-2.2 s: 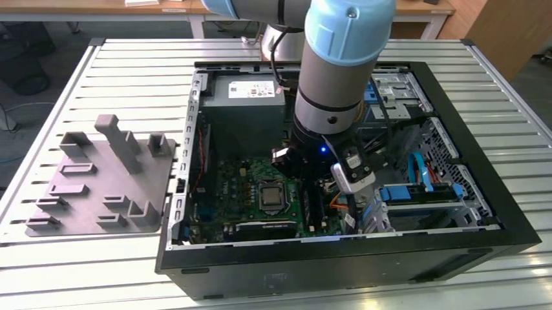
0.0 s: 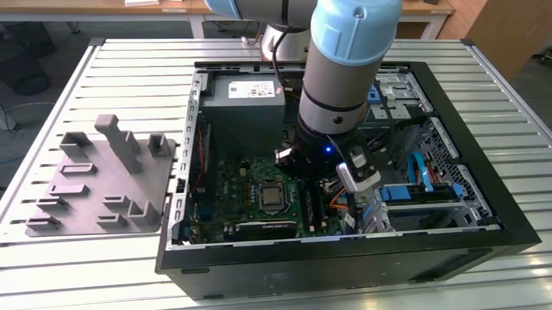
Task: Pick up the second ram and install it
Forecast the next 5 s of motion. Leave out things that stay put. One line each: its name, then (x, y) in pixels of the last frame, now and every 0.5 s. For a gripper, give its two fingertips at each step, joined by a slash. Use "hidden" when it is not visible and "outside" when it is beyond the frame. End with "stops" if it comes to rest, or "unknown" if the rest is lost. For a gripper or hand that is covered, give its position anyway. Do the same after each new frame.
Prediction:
gripper: (312, 188)/(310, 188) (312, 188)/(310, 188) (312, 188)/(310, 188) (312, 189)/(310, 189) (312, 190)/(310, 190) (312, 190)/(310, 190) (312, 190)/(310, 190) (314, 190)/(308, 190) (315, 185)/(309, 185) (316, 178)/(310, 178) (314, 175)/(314, 175)

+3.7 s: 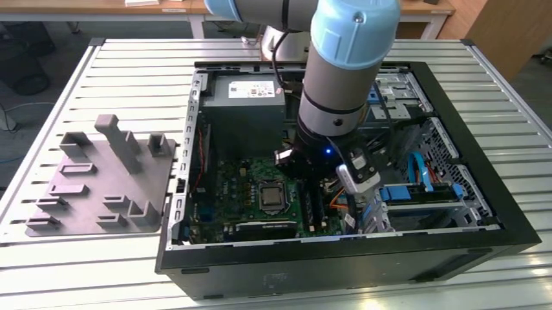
gripper: (314, 189)/(308, 189) (316, 182)/(309, 182) (314, 176)/(313, 176) (314, 175)/(314, 175) (314, 175)/(314, 175) (314, 175)/(314, 175) (314, 174)/(313, 174) (311, 170)/(311, 170) (309, 167)/(308, 167) stops

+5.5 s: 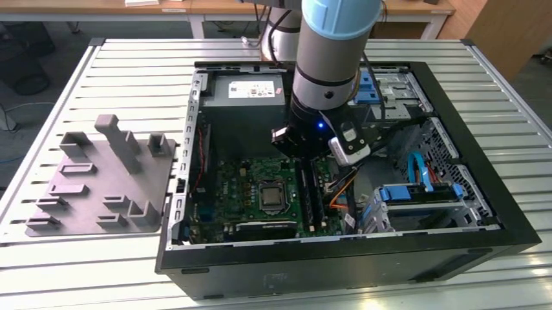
gripper: (306, 169)/(306, 169) (306, 167)/(306, 167) (307, 174)/(307, 174) (309, 183)/(309, 183) (310, 192)/(310, 192) (312, 200)/(312, 200) (313, 206)/(313, 206) (313, 209)/(313, 209) stops

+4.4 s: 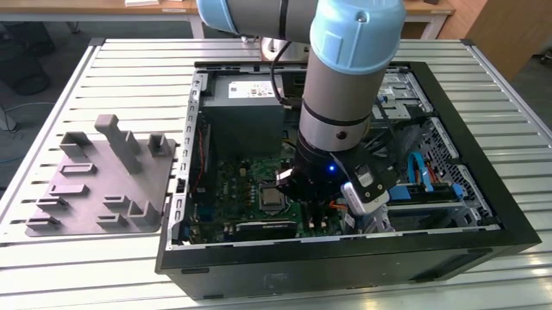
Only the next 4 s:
gripper: (314, 213)/(313, 213) (314, 211)/(314, 211) (314, 206)/(314, 206) (312, 195)/(312, 195) (310, 185)/(310, 185) (308, 177)/(308, 177) (310, 171)/(310, 171) (311, 163)/(311, 163) (311, 162)/(311, 162)

